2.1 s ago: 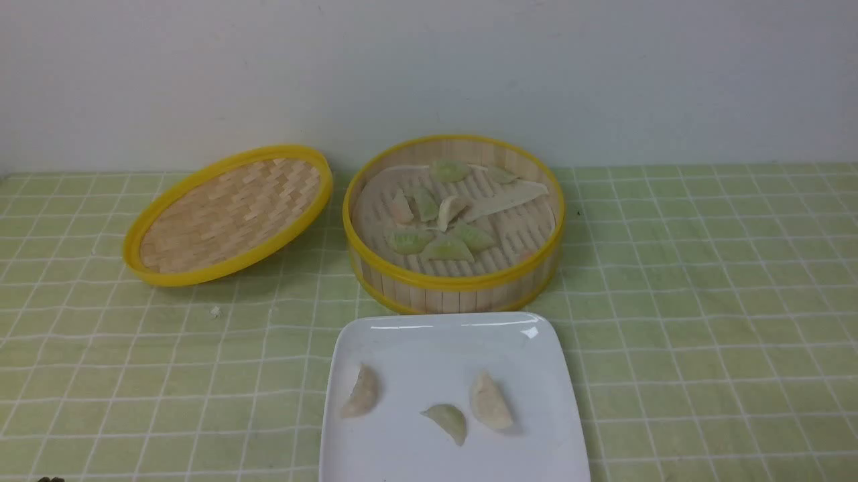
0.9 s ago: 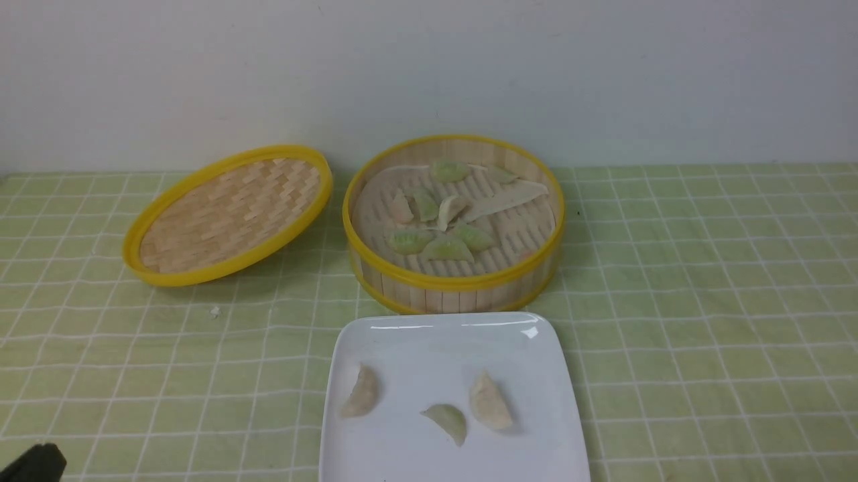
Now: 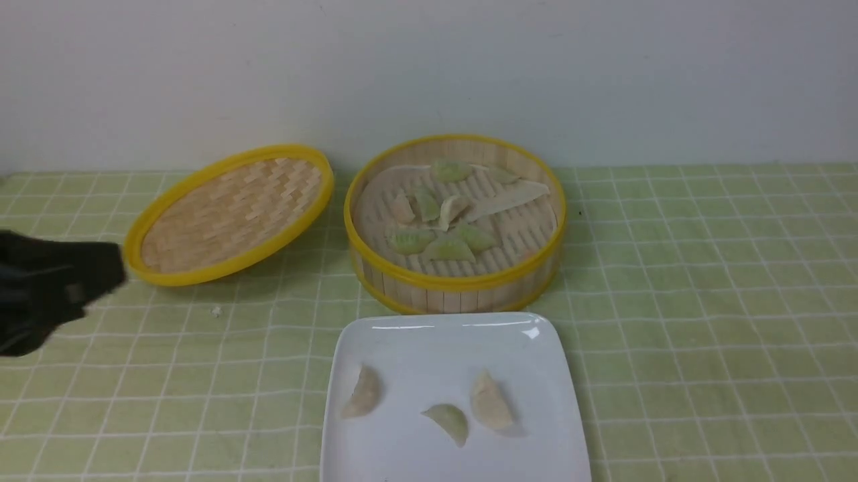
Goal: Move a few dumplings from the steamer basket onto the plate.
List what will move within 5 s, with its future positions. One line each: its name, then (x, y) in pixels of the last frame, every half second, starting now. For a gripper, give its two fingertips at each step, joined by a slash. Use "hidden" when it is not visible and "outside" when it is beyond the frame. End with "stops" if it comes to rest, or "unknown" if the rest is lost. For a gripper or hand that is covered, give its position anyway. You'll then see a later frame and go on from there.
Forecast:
green dumpling: (410, 240) (410, 240) (410, 240) hidden (377, 195) (366, 236) (377, 358) (421, 447) (476, 475) (487, 481) (487, 481)
robot's left gripper: (122, 269)/(122, 269) (312, 236)/(312, 236) (388, 202)/(390, 204) (390, 224)/(420, 251) (396, 230)/(408, 242) (371, 148)/(390, 157) (389, 400)/(407, 412) (385, 383)/(423, 407) (334, 289)/(334, 289) (216, 337)/(216, 337) (193, 335)/(193, 335)
robot's right gripper: outside outside (843, 328)/(843, 328) (843, 329)/(843, 329) (842, 328)/(842, 328) (842, 328)/(842, 328) (842, 328)/(842, 328) (808, 262)/(808, 262) (614, 155)/(616, 155) (494, 194)/(518, 184) (473, 222)/(502, 211)

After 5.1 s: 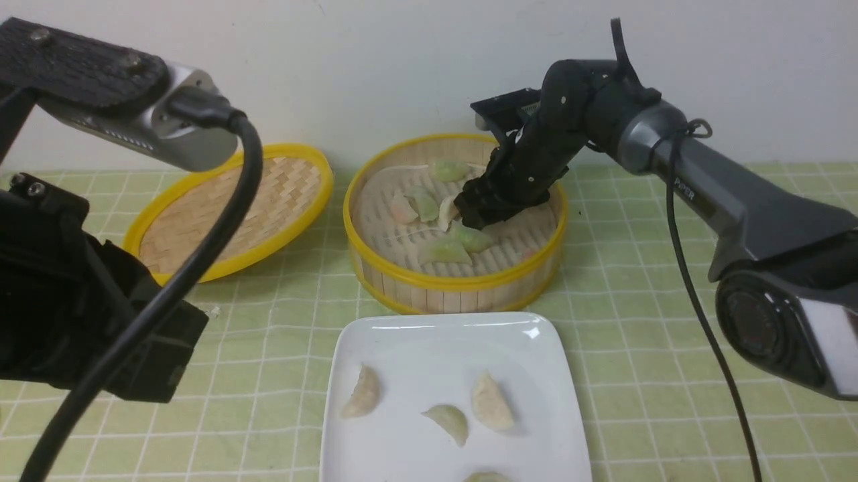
pink dumpling: hidden hidden hidden (538, 382) (495, 378) stops
robot's left gripper: (189, 332)/(189, 332) (187, 330)/(187, 330) (187, 330)/(187, 330) (186, 330)/(186, 330) (186, 330)/(186, 330) (202, 302)/(202, 302) (230, 262)/(230, 262) (48, 295)/(48, 295) outside (23, 389)/(23, 389) outside
robot's right gripper: (471, 227)/(499, 216) (481, 211)/(504, 202) (545, 189)/(576, 180) (520, 373)/(549, 362) (526, 307)/(569, 290) outside outside outside stops

